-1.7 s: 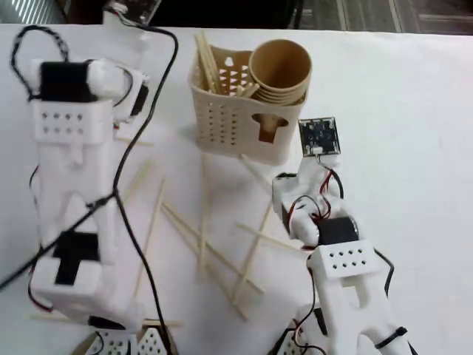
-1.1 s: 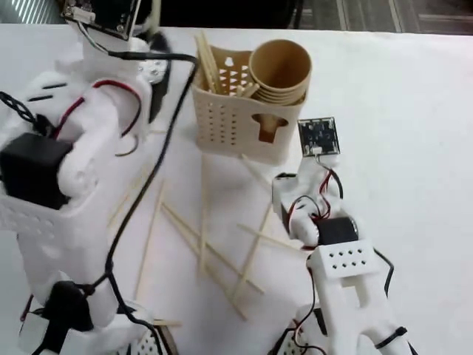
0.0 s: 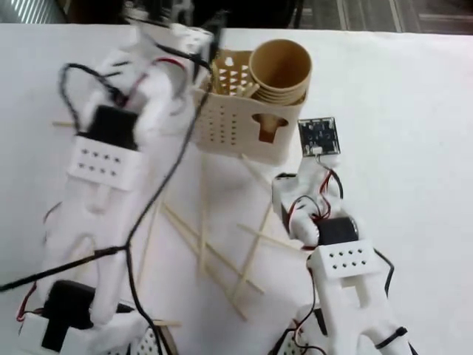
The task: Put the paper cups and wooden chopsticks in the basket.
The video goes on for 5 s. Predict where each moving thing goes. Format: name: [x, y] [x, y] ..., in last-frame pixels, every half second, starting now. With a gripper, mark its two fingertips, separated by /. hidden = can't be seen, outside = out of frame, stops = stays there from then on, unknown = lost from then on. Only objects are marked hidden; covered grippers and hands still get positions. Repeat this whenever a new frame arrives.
wooden chopstick: [206, 65] [208, 70] [209, 75] [210, 78] [210, 78] [210, 78] [210, 78] [210, 78] hidden hidden [210, 78]
wooden chopstick: hidden hidden hidden [116, 212] hidden hidden hidden hidden hidden hidden [221, 80]
wooden chopstick: hidden hidden hidden [118, 214] hidden hidden hidden hidden hidden hidden [235, 90]
left gripper: [186, 16]/[224, 13] [161, 75]/[194, 75] [135, 133]/[164, 137] [119, 181]/[139, 188] [127, 179]/[133, 183] [116, 152]/[121, 155] [137, 94]/[143, 94] [187, 17]/[193, 15] [237, 5]/[244, 6] [218, 5]/[241, 4] [142, 24]/[182, 27]

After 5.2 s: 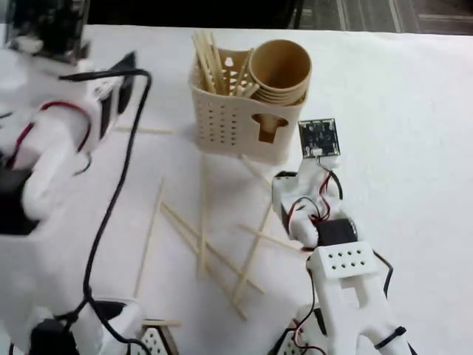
wooden chopstick: [204, 263] [204, 263] [204, 263] [204, 263] [204, 263] [204, 263] [215, 259] [224, 260] stops
wooden chopstick: [213, 248] [213, 248] [213, 248] [211, 250] [210, 253] [208, 255] [217, 252] [225, 252] [225, 255] [225, 255] [223, 251]
wooden chopstick: [203, 215] [203, 215] [203, 215] [203, 215] [203, 215] [203, 215] [203, 215] [211, 216] [210, 216] [210, 216] [214, 214]
left gripper: [89, 44]/[134, 52] [30, 109]/[69, 112] [58, 167]/[91, 165] [54, 174]/[86, 169] [50, 180]/[81, 174] [46, 186]/[75, 178] stops
right gripper: [282, 174]/[311, 175] [282, 182]/[310, 177] [244, 217]/[266, 201] [222, 228]/[242, 211] [201, 238]/[218, 220] [180, 248]/[194, 230] [182, 235]/[196, 219] [198, 237]/[208, 223] [197, 234]/[211, 217] [196, 249]/[211, 231] [197, 235]/[204, 229]

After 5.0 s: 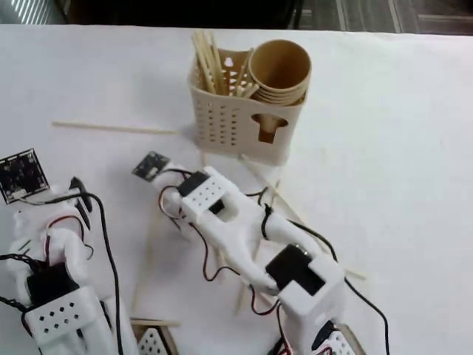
wooden chopstick: [224, 258] [223, 193] [223, 128] [222, 63] [227, 73] [232, 83] [234, 87] stops
wooden chopstick: [223, 251] [222, 251] [221, 250] [220, 249] [220, 249] [220, 249] [220, 249] [220, 249] [218, 248] [217, 240] [217, 240]
wooden chopstick: [214, 214] [217, 213] [221, 212] [225, 211] [225, 211] [225, 211] [225, 211] [225, 211] [225, 211] [209, 214] [189, 182]
wooden chopstick: [259, 246] [263, 247] [267, 248] stops
right gripper: [197, 235]/[204, 229] [205, 171]/[212, 166] [212, 107]/[220, 104] [220, 44]/[228, 42] [221, 92]/[237, 85] [223, 141]/[246, 128] [206, 231]/[225, 215] [202, 247]/[220, 231] [203, 260]/[217, 246] [208, 238]/[215, 234] [210, 220]/[216, 215]

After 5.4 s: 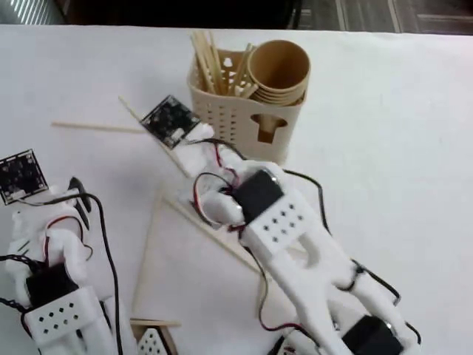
wooden chopstick: [172, 157] [211, 63] [216, 45] [211, 67] [208, 83] stops
wooden chopstick: [268, 249] [268, 249] [268, 249] [268, 249] [268, 249] [268, 249] [268, 249] [265, 243] [251, 212] [237, 181] [223, 96]
wooden chopstick: [296, 248] [296, 248] [296, 248] [296, 248] [296, 248] [296, 248] [296, 248] hidden hidden hidden [221, 92]
right gripper: [211, 205]/[217, 200] [202, 54]/[215, 53] [207, 40]/[221, 38] [217, 56]/[238, 51] [231, 116]/[256, 107] [246, 224]/[269, 212] [257, 255]/[279, 241] [254, 249]/[274, 236] [244, 220]/[260, 210] [235, 190]/[245, 184] [222, 110]/[232, 107]

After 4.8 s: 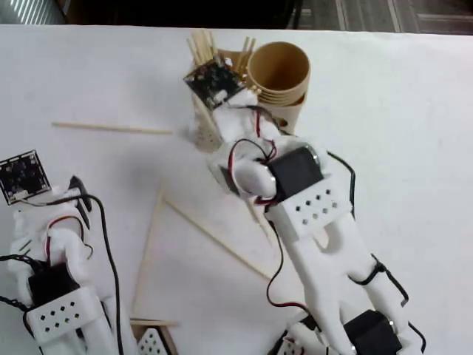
wooden chopstick: [228, 162] [223, 48] [228, 38] [227, 62] [229, 77] [230, 93] stops
wooden chopstick: [225, 155] [222, 47] [227, 38] [224, 59] [220, 69] [217, 79] stops
wooden chopstick: hidden [280, 205] [280, 205] [280, 205] [280, 205] [280, 205] [280, 205] [266, 207] [251, 202] [244, 192] [250, 180]
left gripper: [45, 186]/[74, 175] [45, 186]/[74, 175] [45, 186]/[74, 175] [45, 186]/[74, 175] [45, 186]/[74, 175] [45, 186]/[74, 175] [46, 186]/[74, 176] [49, 184]/[78, 174] [64, 180]/[94, 176] [92, 186]/[120, 187] [126, 206]/[151, 212]
right gripper: [229, 172]/[236, 168] [219, 50]/[231, 49] [220, 22]/[233, 20] [226, 69]/[242, 63] [246, 133]/[265, 126] [266, 197]/[288, 189] [270, 211]/[289, 202] [263, 214]/[273, 210] [250, 210]/[258, 207] [242, 196]/[250, 193] [247, 176]/[255, 175]

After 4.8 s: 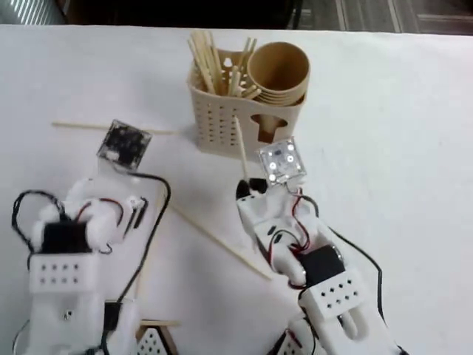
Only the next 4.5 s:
wooden chopstick: [217, 239] [217, 239] [225, 245] stops
wooden chopstick: [246, 183] [256, 175] [257, 175] [257, 175] [257, 177] [257, 177] [257, 177] [257, 177] [256, 142] [254, 98]
wooden chopstick: [148, 244] [148, 244] hidden hidden [136, 54] [194, 41] [207, 71] [211, 79] stops
left gripper: [117, 197]/[143, 201] [139, 220]/[163, 229] [146, 212]/[152, 216] [123, 175]/[129, 178] [135, 53]/[145, 52] [201, 6]/[213, 6] [190, 22]/[220, 29] [117, 57]/[149, 63] [93, 106]/[119, 110] [84, 158]/[104, 159]
right gripper: [242, 180]/[251, 178] [253, 172]/[261, 171] [254, 171]/[262, 171] [254, 171]/[262, 171] [253, 174]/[261, 173] [253, 173]/[261, 172] [253, 173]/[261, 172] [253, 173]/[261, 172] [250, 139]/[259, 138] [247, 97]/[258, 96]

